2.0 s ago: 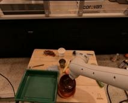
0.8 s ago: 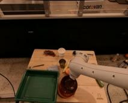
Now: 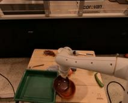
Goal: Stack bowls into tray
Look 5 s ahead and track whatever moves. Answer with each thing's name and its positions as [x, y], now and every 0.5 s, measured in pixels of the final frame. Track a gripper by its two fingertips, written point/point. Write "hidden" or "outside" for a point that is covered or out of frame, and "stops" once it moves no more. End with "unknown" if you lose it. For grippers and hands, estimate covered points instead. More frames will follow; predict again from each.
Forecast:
dark brown glossy bowl: [62, 84] [63, 84] [65, 84] [66, 85] [66, 85] [67, 86] stops
robot's right gripper: [66, 76]/[65, 77] [67, 76]/[67, 77] [69, 77]/[68, 77] [70, 76]/[69, 78] [72, 74]/[68, 82] [73, 72]/[67, 84] [74, 73]/[67, 84] [77, 74]/[68, 83] [77, 76]/[68, 85] [76, 77]/[67, 86] [76, 79]/[67, 87]

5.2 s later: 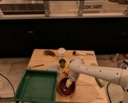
dark brown glossy bowl: [67, 86] [67, 86] [68, 85] [69, 84] [70, 83] [71, 82] [72, 81] [74, 80] [75, 80] [76, 79] [76, 79]
reddish-brown bowl: [67, 88] [67, 88] [68, 87] [69, 86] [70, 84] [71, 83] [72, 82] [73, 81] [75, 81] [76, 80] [76, 79]
robot's right gripper: [75, 80]/[68, 87] [74, 83]/[71, 85] [74, 83]/[73, 83] [75, 82]/[75, 82] [77, 79]/[76, 79] [78, 78]/[77, 78] [80, 76]/[74, 81] [82, 74]/[73, 81] [80, 76]/[76, 79] [79, 74]/[77, 77] [80, 75]/[79, 76]

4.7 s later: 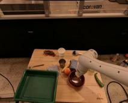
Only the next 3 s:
robot's right gripper: [80, 75]/[77, 77] [81, 74]/[78, 76] [85, 71]/[76, 78] [86, 70]/[76, 77] [85, 71]/[75, 78] [85, 73]/[75, 79] [82, 76]/[75, 81]

